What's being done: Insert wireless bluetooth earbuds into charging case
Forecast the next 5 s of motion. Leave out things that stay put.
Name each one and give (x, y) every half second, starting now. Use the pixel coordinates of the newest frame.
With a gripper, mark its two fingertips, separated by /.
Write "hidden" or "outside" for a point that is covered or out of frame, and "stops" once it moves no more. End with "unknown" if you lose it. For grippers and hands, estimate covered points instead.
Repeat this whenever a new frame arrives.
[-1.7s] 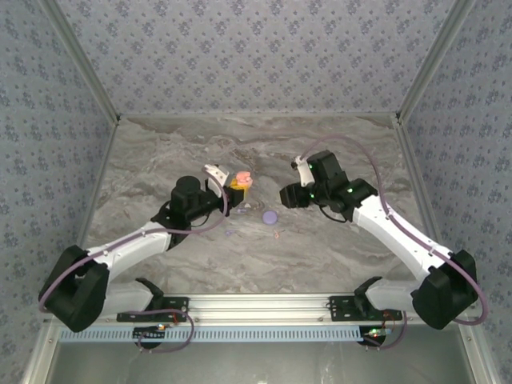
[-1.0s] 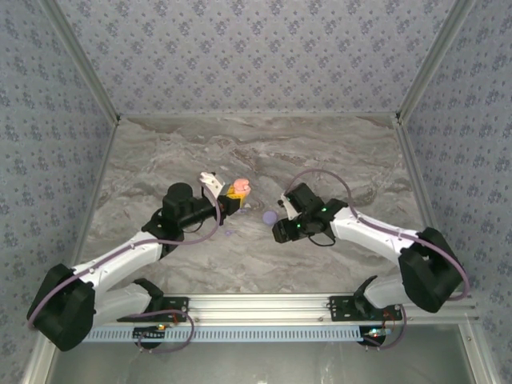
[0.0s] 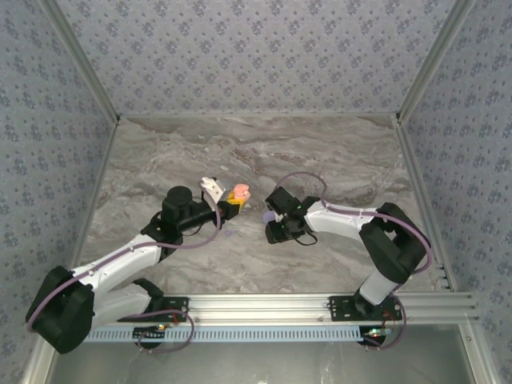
robot's right gripper: (268, 234)/(278, 231) (271, 233)/(277, 231) (278, 229)/(283, 228) (294, 219)/(299, 218) (293, 214)/(305, 212) (287, 209)/(299, 207) (288, 216)/(292, 216) (294, 218)/(298, 217) (300, 212)/(304, 211) (301, 209)/(307, 207) (297, 203)/(309, 203)

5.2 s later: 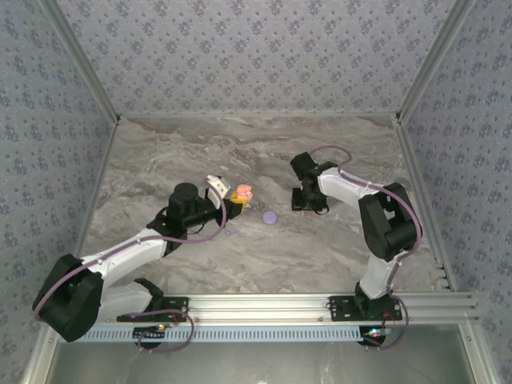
pink charging case: (244, 193) (244, 193) (244, 193) (244, 193) (244, 194) (244, 194) (245, 194) (245, 194) (246, 196) (252, 197) (257, 192)
pink earbud: (303, 211) (303, 211) (303, 211) (303, 211) (304, 212) (305, 212) (305, 212) (305, 212) (305, 212) (302, 210) (289, 198)
robot's left gripper: (244, 196)/(246, 199) (244, 196)/(246, 199) (244, 196)/(247, 200) (244, 197)/(247, 200) (244, 197)/(247, 200) (244, 197)/(247, 200) (244, 197)/(247, 200) (244, 197)/(247, 200) (245, 197)/(247, 201) (252, 202)/(255, 204) (258, 195)/(261, 197)
robot's right gripper: (296, 204)/(307, 204) (295, 202)/(305, 202) (297, 204)/(306, 204) (297, 205)/(306, 206) (298, 206)/(306, 206) (300, 206)/(305, 206) (297, 204)/(305, 204) (298, 205)/(305, 204) (300, 204)/(304, 204) (298, 204)/(302, 204) (286, 188)/(289, 188)

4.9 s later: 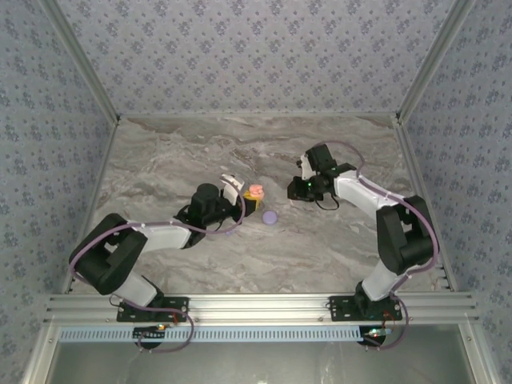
pink charging case: (256, 193) (261, 190) (264, 189) (266, 186) (266, 183) (265, 180) (264, 179) (263, 179) (263, 182) (263, 184) (263, 186)
pink earbud: (291, 201) (278, 186) (270, 183) (263, 180) (262, 178) (262, 178) (261, 177) (261, 177) (262, 180) (263, 183) (263, 185)
robot's left gripper: (257, 195)/(260, 198) (261, 193)/(264, 195) (266, 194)/(268, 197) (268, 188)/(271, 191) (267, 185)/(270, 187) (266, 182)/(269, 185) (266, 181)/(268, 184) (265, 182)/(268, 184) (264, 184)/(266, 187) (263, 187)/(265, 190) (264, 189)/(266, 192)
robot's right gripper: (288, 191)/(291, 191) (276, 178)/(279, 178) (261, 172)/(264, 171) (259, 168)/(262, 167) (259, 166)/(262, 165) (259, 167)/(262, 166) (259, 167)/(262, 165) (259, 169)/(263, 167) (260, 172)/(265, 170) (260, 177)/(265, 174) (260, 181)/(265, 177)

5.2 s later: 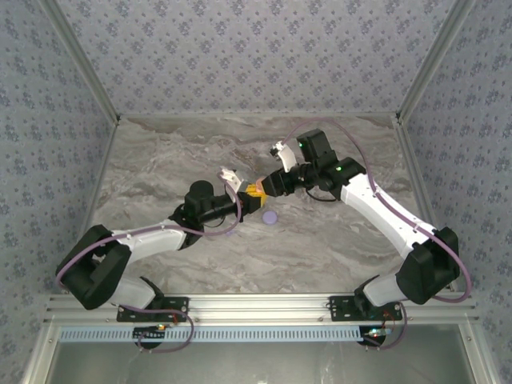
pink charging case: (263, 187) (262, 186) (262, 187) (264, 188) (265, 186) (267, 190) (270, 191) (271, 192) (271, 192) (267, 169) (260, 161)
pink earbud: hidden (263, 185) (264, 186) (265, 186) (266, 186) (269, 189) (272, 190) (273, 191) hidden hidden hidden
robot's left gripper: (264, 190)/(267, 193) (263, 189)/(265, 192) (263, 190)/(266, 193) (264, 191)/(266, 194) (265, 190)/(267, 193) (267, 193)/(269, 197) (270, 195)/(272, 199) (271, 196)/(272, 200) (271, 192)/(272, 196) (266, 171)/(269, 173) (260, 164)/(264, 164)
robot's right gripper: (259, 182)/(265, 178) (262, 181)/(270, 175) (266, 177)/(271, 174) (263, 180)/(269, 176) (271, 172)/(279, 168) (287, 175)/(292, 174) (278, 178)/(281, 177) (273, 182)/(276, 181) (275, 180)/(278, 178) (293, 174)/(299, 173) (300, 182)/(306, 181)

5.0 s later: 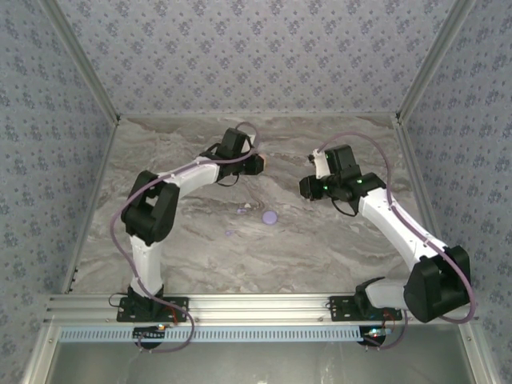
robot's left gripper: (260, 164)/(264, 164) (260, 159)/(264, 159) (262, 153)/(266, 153) (250, 153)/(264, 152) (232, 158)/(246, 159) (229, 190)/(242, 192) (235, 200)/(245, 202) (246, 211)/(254, 212) (249, 208)/(257, 209) (249, 211)/(257, 210) (254, 218)/(262, 216)
robot's right gripper: (300, 182)/(306, 181) (301, 185)/(307, 185) (302, 186)/(308, 185) (302, 188)/(309, 187) (296, 197)/(304, 196) (286, 207)/(294, 205) (278, 217)/(285, 216) (277, 220)/(281, 219) (273, 214)/(278, 213) (276, 208)/(282, 207) (270, 209)/(275, 209)

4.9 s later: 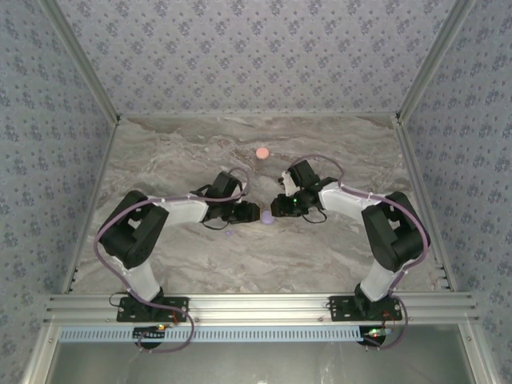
purple charging case: (268, 218) (268, 218) (268, 218) (268, 218) (269, 216) (265, 202) (262, 193) stops
robot's left gripper: (253, 217)/(261, 216) (257, 217)/(266, 216) (261, 217)/(268, 215) (265, 216)/(271, 215) (268, 215)/(271, 214) (262, 201)/(265, 201) (260, 189)/(262, 190) (259, 192)/(261, 194) stops
robot's right gripper: (270, 209)/(276, 208) (271, 211)/(275, 211) (271, 212)/(275, 212) (271, 212)/(275, 212) (273, 212)/(278, 212) (280, 193)/(288, 192) (275, 191)/(280, 187) (267, 191)/(271, 185) (263, 194)/(266, 190) (263, 193)/(265, 191) (263, 190)/(264, 187)

